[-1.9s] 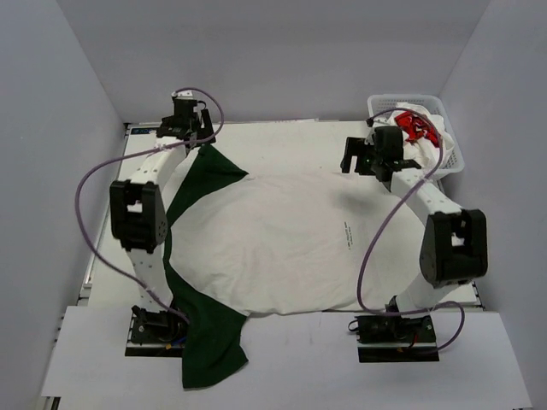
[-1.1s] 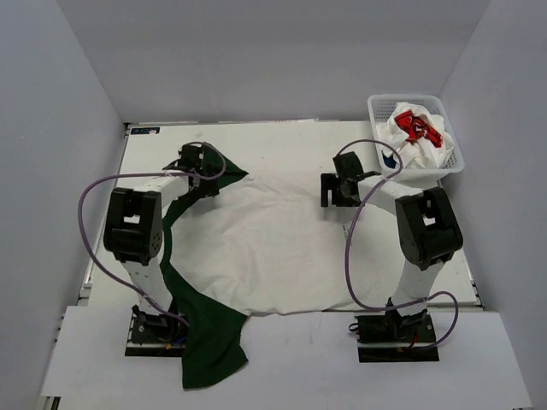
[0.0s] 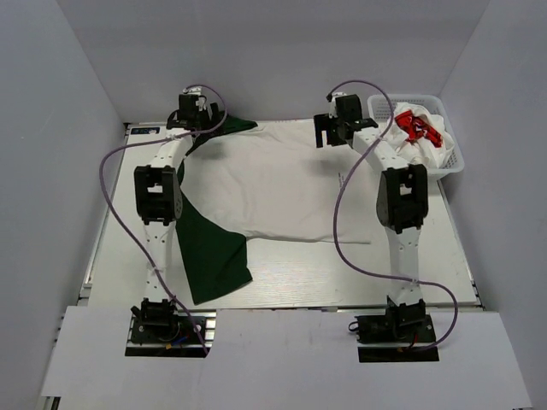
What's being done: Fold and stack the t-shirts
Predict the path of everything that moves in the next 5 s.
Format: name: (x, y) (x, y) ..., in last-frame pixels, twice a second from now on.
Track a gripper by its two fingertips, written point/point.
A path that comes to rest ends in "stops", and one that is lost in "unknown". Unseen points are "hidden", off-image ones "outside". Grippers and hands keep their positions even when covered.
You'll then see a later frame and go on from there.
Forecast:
white t-shirt with green sleeves: (265, 190) (265, 190) (265, 190) (265, 189) (265, 189) (265, 188) (266, 185) (268, 178) (268, 170) (268, 164) (267, 164)
robot's left gripper: (201, 133)/(222, 128) (188, 224)/(209, 210) (191, 294)/(213, 274) (203, 296)/(207, 292) (204, 278)/(204, 278) (207, 273)/(207, 273) (212, 243)/(212, 243) (213, 188)/(213, 188) (206, 140)/(206, 140) (193, 144)/(215, 137) (195, 182)/(218, 173)
robot's right gripper: (317, 143)/(340, 139) (325, 188)/(349, 189) (327, 189)/(351, 192) (328, 190)/(352, 193) (343, 210)/(368, 218) (351, 236)/(374, 245) (359, 235)/(359, 235) (354, 203)/(354, 203) (352, 165)/(352, 165) (332, 154)/(356, 159) (312, 184)/(336, 186)

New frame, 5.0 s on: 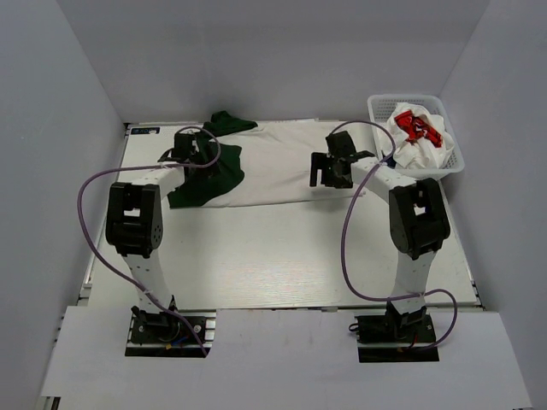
white t-shirt with green sleeves: (268, 164) (258, 174) (242, 201) (245, 206) (253, 213) (268, 224) stops
robot's left gripper: (195, 182)/(218, 173) (193, 220)/(215, 207) (178, 224)/(201, 206) (178, 199)/(201, 182) (175, 193)/(198, 177) (187, 159)/(209, 148) (201, 151)/(214, 146) (204, 151)/(214, 147) (207, 153)/(207, 153) (202, 154)/(202, 154) (204, 171)/(204, 171)
robot's right gripper: (312, 185)/(336, 186) (318, 216)/(342, 216) (312, 232)/(337, 229) (292, 187)/(316, 185) (317, 219)/(340, 224) (326, 221)/(351, 224) (329, 181)/(354, 187) (336, 175)/(361, 181) (329, 160)/(352, 166) (336, 157)/(359, 162) (346, 166)/(355, 168)

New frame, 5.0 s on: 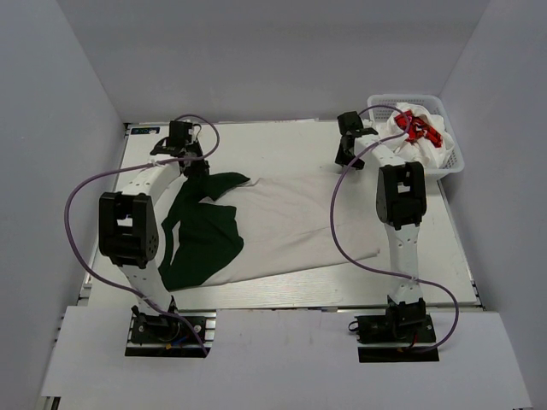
white t-shirt with green sleeves: (268, 226) (268, 229) (267, 237) (267, 242) (267, 243) (267, 243) (266, 245) (265, 247) (265, 245) (273, 216) (287, 210)
robot's left gripper: (204, 170)/(204, 170) (199, 180)/(199, 180) (194, 216)/(194, 216) (203, 259)/(203, 259) (204, 257)/(204, 257) (203, 258)/(203, 258) (204, 274)/(204, 274) (191, 268)/(214, 250) (202, 250)/(223, 234) (235, 173)/(251, 159) (289, 138)/(300, 130)
robot's right gripper: (345, 166)/(357, 169) (351, 173)/(351, 173) (353, 171)/(353, 171) (343, 182)/(358, 185) (337, 184)/(347, 187) (342, 179)/(342, 179) (355, 186)/(355, 186) (351, 199)/(376, 203) (312, 214)/(335, 214) (298, 248)/(319, 244) (285, 310)/(298, 291)

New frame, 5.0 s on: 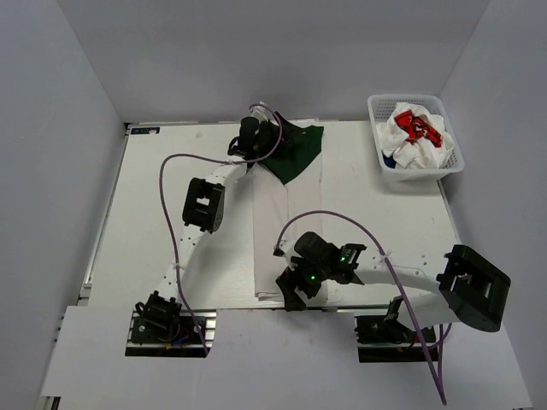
white t-shirt with green sleeves: (287, 210) (287, 210) (287, 210) (287, 210) (287, 210) (287, 210) (286, 202) (285, 182) (285, 177) stops
robot's left gripper: (289, 139)/(300, 131) (287, 136)/(299, 129) (268, 106)/(286, 103) (245, 266)/(265, 259) (250, 301)/(262, 297) (260, 295)/(260, 295) (265, 264)/(265, 264) (258, 202)/(258, 202) (256, 180)/(256, 180) (237, 168)/(262, 161) (236, 223)/(260, 217)
robot's right gripper: (285, 309)/(298, 290) (281, 297)/(294, 275) (290, 269)/(311, 258) (309, 284)/(334, 282) (307, 293)/(327, 292) (315, 295)/(320, 295) (312, 270)/(312, 270) (313, 205)/(313, 205) (310, 179)/(310, 179) (291, 171)/(315, 174) (304, 220)/(328, 223)

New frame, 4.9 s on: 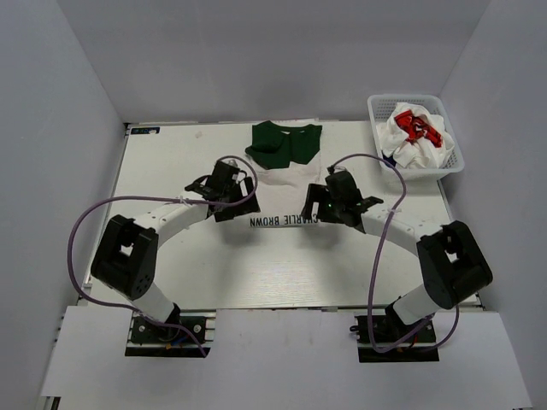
white t-shirt with green sleeves: (285, 175) (285, 175) (285, 175) (283, 190) (280, 204) (279, 199) (278, 193) (277, 193) (277, 193) (276, 193) (223, 173)
robot's left gripper: (234, 215)/(258, 208) (245, 226)/(265, 220) (261, 225)/(261, 225) (258, 232)/(258, 232) (255, 206)/(255, 206) (256, 168)/(256, 168) (257, 162)/(257, 162) (240, 170)/(263, 165) (244, 189)/(262, 185) (252, 190)/(254, 189) (200, 173)/(202, 173)
robot's right gripper: (302, 213)/(326, 216) (300, 219)/(322, 222) (311, 224)/(311, 224) (316, 235)/(316, 235) (313, 212)/(313, 212) (316, 178)/(316, 178) (314, 172)/(314, 172) (305, 166)/(326, 174) (310, 183)/(331, 190) (313, 188)/(335, 195) (317, 189)/(339, 193)

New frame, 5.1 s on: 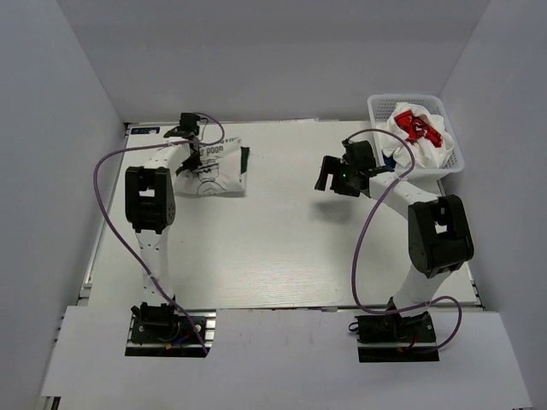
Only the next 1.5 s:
white t-shirt with green sleeves: (212, 168) (172, 152) (162, 145) (162, 145)
robot's left gripper: (186, 170)/(188, 170) (140, 152)/(142, 152) (119, 137)/(143, 136) (171, 144)/(197, 137)
robot's right gripper: (316, 187)/(338, 191) (313, 182)/(335, 186) (312, 182)/(334, 186) (325, 207)/(347, 210)

